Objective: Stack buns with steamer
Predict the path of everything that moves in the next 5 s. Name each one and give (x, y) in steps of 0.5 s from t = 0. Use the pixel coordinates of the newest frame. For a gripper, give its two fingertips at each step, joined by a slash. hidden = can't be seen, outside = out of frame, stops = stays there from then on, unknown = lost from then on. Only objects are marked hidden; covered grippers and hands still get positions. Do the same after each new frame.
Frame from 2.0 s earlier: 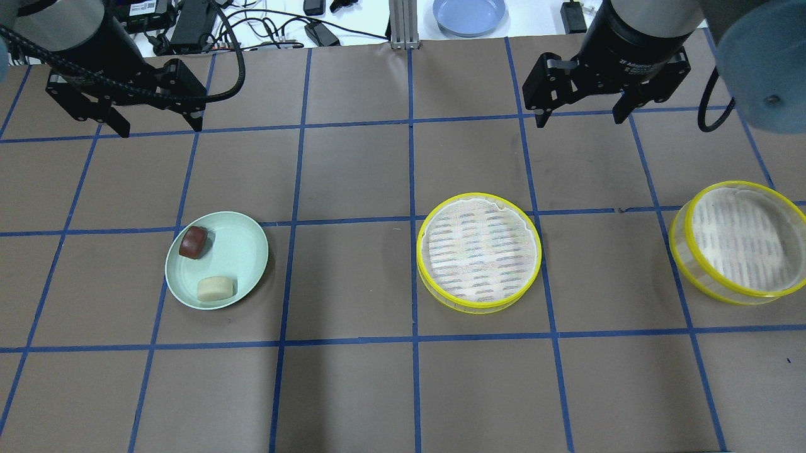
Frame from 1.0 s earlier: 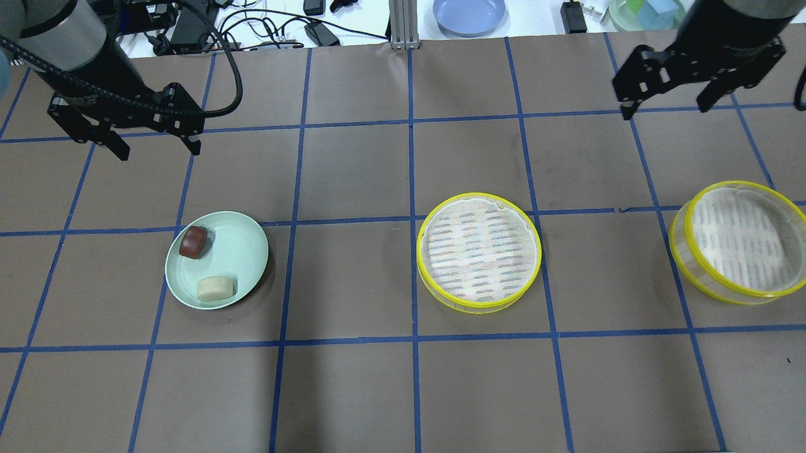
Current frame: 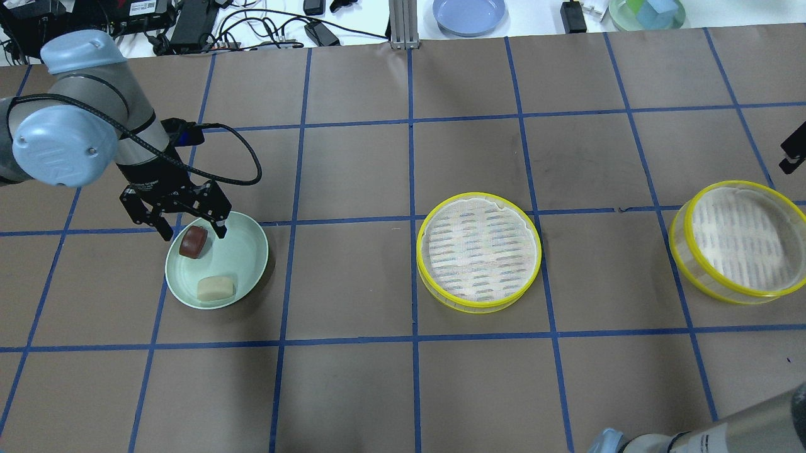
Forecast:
white bun: (215, 288) (215, 288) (215, 288) (215, 282) (215, 269) (215, 256) (228, 232) (294, 201) (387, 205) (437, 224) (448, 235)
yellow-rimmed steamer tray: (739, 242) (739, 241) (739, 240) (722, 234) (685, 225) (648, 215) (616, 213) (605, 219) (604, 219) (602, 220) (582, 222)
robot's left gripper: (172, 239)/(222, 236) (183, 263)/(228, 258) (191, 275)/(234, 269) (192, 282)/(233, 277) (209, 284)/(222, 283) (213, 269)/(218, 268) (218, 228)/(221, 227) (282, 197)/(285, 196) (385, 193)/(388, 191) (438, 224)/(441, 222) (441, 233)/(455, 225)
robot's right gripper: (784, 169)/outside (771, 204)/outside (772, 215)/(791, 205) (779, 214)/(782, 212) (766, 209)/(770, 208) (721, 201)/(725, 200) (671, 206)/(675, 206) (663, 213)/(668, 213) (663, 213)/(668, 213) (662, 213)/(667, 213) (651, 212)/(656, 212)

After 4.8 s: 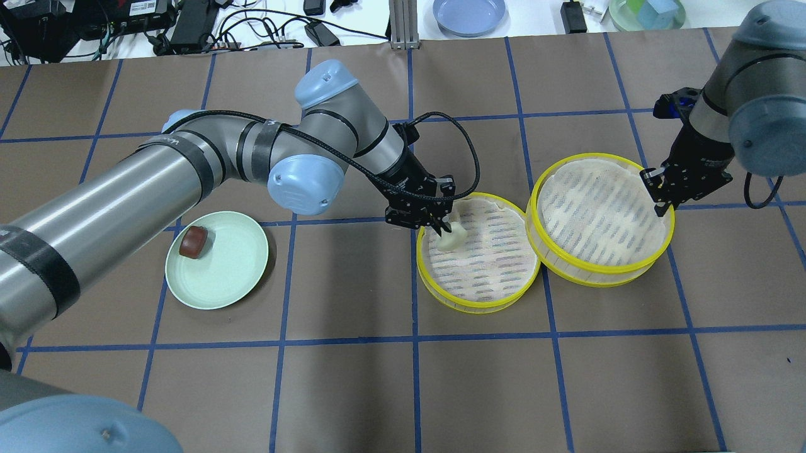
brown bun: (194, 242) (194, 242) (194, 242) (194, 242) (194, 242) (194, 242) (194, 242) (194, 240) (197, 233) (236, 193) (333, 183)
yellow-rimmed steamer tray: (600, 220) (563, 223) (527, 227) (490, 230) (486, 233) (485, 236) stops
robot's left gripper: (445, 233)/(448, 231) (431, 225)/(459, 209) (339, 190)/(385, 173) (215, 182)/(266, 180) (142, 205)/(187, 213) (154, 226)/(194, 233) (172, 236)/(210, 239) (184, 245)/(210, 247) (193, 238)/(199, 238) (226, 195)/(232, 194) (330, 180)/(335, 178)
robot's right gripper: (658, 213)/(663, 212) (642, 212)/(647, 211) (598, 214)/(603, 214) (546, 217)/(550, 217) (543, 220)/(547, 219) (542, 223)/(546, 222) (539, 226)/(543, 225) (538, 227)/(542, 226) (527, 214)/(554, 210) (541, 150)/(604, 142) (560, 119)/(634, 113)

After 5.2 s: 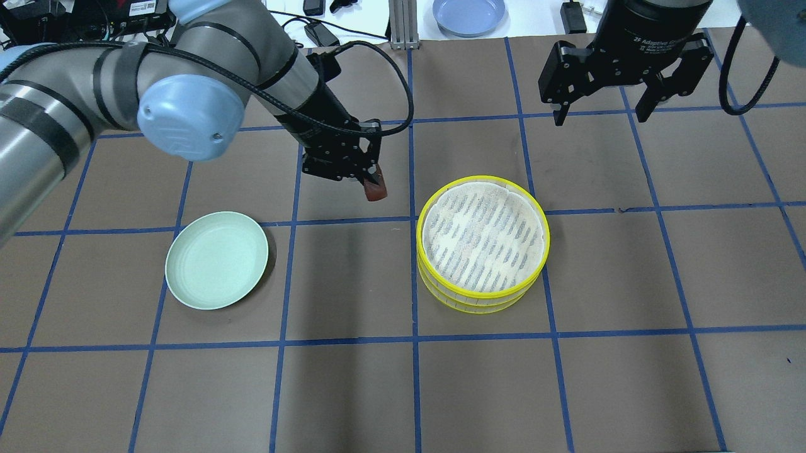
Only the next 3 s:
brown bun: (373, 184) (416, 208) (449, 222) (460, 231) (466, 248) stops
robot's left gripper: (368, 186)/(373, 184) (434, 220)/(438, 218) (439, 229)/(452, 223) (418, 231)/(466, 208) (371, 200)/(421, 181) (241, 138)/(298, 127) (137, 123)/(205, 125)

